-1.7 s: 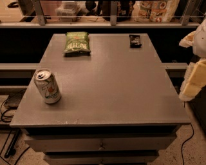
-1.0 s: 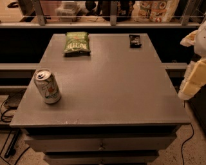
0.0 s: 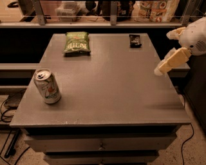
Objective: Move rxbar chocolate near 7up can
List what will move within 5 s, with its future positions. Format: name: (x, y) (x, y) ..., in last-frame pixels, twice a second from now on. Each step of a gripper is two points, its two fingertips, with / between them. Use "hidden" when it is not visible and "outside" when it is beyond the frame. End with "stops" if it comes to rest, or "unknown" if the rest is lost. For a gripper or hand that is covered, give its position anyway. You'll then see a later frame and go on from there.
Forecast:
robot gripper: (156, 73)/(168, 35) (149, 67)/(164, 33) (141, 59)/(159, 32) (135, 52)/(155, 31) (133, 48)/(153, 32) (128, 46)/(148, 33) (124, 44)/(144, 33) (121, 43)/(140, 34) (121, 44)/(138, 35) (123, 44)/(134, 36) (126, 43)/(131, 38)

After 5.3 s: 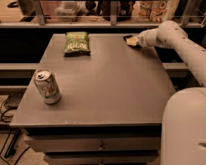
black rxbar chocolate bar: (132, 42) (132, 42) (132, 42) (131, 36) (128, 21) (125, 15) (118, 19) (108, 32) (97, 44) (92, 52) (87, 59)
robot gripper: (127, 42)/(128, 39) (127, 42)/(128, 39) (127, 42)/(128, 39) (126, 38)/(128, 34) (124, 24)/(126, 20) (120, 17)/(122, 13) (114, 22)/(116, 18) (104, 34)/(106, 29) (93, 47)/(95, 41) (88, 55)/(90, 47) (83, 63)/(86, 54)

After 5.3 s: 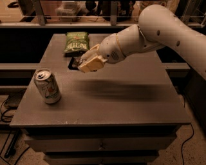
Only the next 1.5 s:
black rxbar chocolate bar: (83, 64) (83, 74) (83, 85) (83, 92)
robot gripper: (80, 69)/(82, 58) (80, 79)/(81, 68) (76, 88)/(78, 72) (73, 93)/(75, 72)

